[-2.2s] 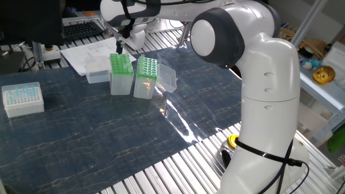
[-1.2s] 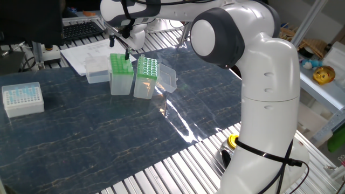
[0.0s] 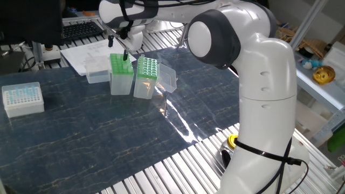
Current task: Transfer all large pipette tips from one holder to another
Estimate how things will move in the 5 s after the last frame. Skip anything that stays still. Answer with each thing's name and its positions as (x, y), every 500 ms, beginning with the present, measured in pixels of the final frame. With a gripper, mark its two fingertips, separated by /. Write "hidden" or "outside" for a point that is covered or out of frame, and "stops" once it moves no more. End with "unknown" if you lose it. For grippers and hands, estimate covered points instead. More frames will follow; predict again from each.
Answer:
large clear pipette tip: (119, 68) (119, 68) (119, 68) (119, 68) (119, 68) (119, 68) (119, 67) (119, 67) (119, 65) (119, 60) (120, 55)
gripper: (124, 59)/(111, 47) (123, 60)/(111, 49) (124, 60)/(111, 49) (124, 60)/(111, 49) (124, 61)/(111, 50) (124, 61)/(111, 50) (124, 61)/(111, 50) (124, 61)/(111, 50) (119, 52)/(118, 52) (120, 48)/(119, 47) (121, 44)/(120, 43)

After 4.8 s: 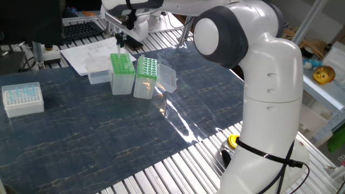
large clear pipette tip: (120, 57) (120, 52) (122, 45) (123, 41) (124, 38) (128, 36) (132, 35) (137, 32) (143, 31) (146, 31) (147, 34)
gripper: (120, 46)/(119, 46) (122, 43)/(121, 42) (124, 38)/(123, 37) (124, 33)/(123, 33) (126, 30)/(125, 29) (129, 26)/(128, 25) (133, 23)/(131, 22) (138, 21)/(136, 20) (142, 19)/(141, 19) (148, 19)/(146, 19) (149, 22)/(148, 22)

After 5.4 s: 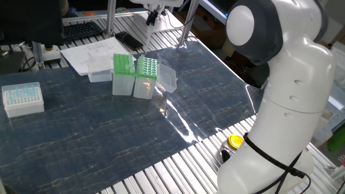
large clear pipette tip: (148, 37) (149, 39) (151, 41) (151, 44) (149, 46) (148, 49) (147, 54) (147, 56) (145, 66) stops
gripper: (151, 26)/(150, 26) (152, 29)/(151, 29) (152, 32)/(151, 32) (153, 34)/(152, 34) (151, 37)/(150, 37) (150, 38)/(149, 38) (149, 43)/(148, 43) (148, 46)/(147, 46) (148, 46)/(147, 46) (148, 46)/(147, 46) (155, 46)/(139, 46)

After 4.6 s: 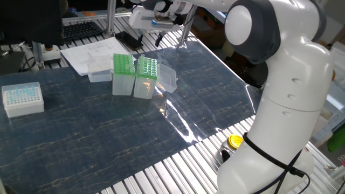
gripper: (148, 46)/(147, 46) (156, 46)/(138, 46) (157, 47)/(138, 46) (157, 49)/(137, 45) (154, 52)/(135, 46) (150, 55)/(131, 47) (146, 57)/(128, 48) (141, 58)/(124, 48) (134, 62)/(121, 50) (131, 64)/(121, 51) (128, 67)/(120, 52)

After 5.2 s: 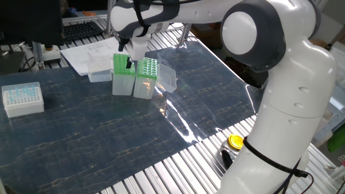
gripper: (127, 67)/(120, 52) (128, 67)/(121, 53) (128, 69)/(121, 55) (129, 73)/(122, 58) (130, 75)/(123, 60) (130, 75)/(123, 61) (130, 75)/(123, 61) (130, 75)/(123, 61) (130, 75)/(123, 61) (127, 67)/(127, 66) (128, 60)/(128, 58)

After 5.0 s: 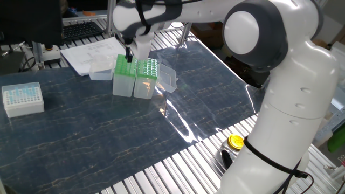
large clear pipette tip: (128, 71) (128, 63) (129, 57) (128, 51) (128, 45) (129, 43) (132, 41) (134, 40) (138, 39) (141, 39) (145, 38)
gripper: (128, 60)/(128, 58) (127, 52)/(127, 51) (130, 48)/(129, 47) (130, 44)/(129, 43) (129, 37)/(127, 36) (131, 33)/(129, 32) (133, 31)/(131, 30) (135, 29)/(134, 29) (139, 28)/(138, 27) (143, 27)/(142, 27) (148, 26)/(146, 26)

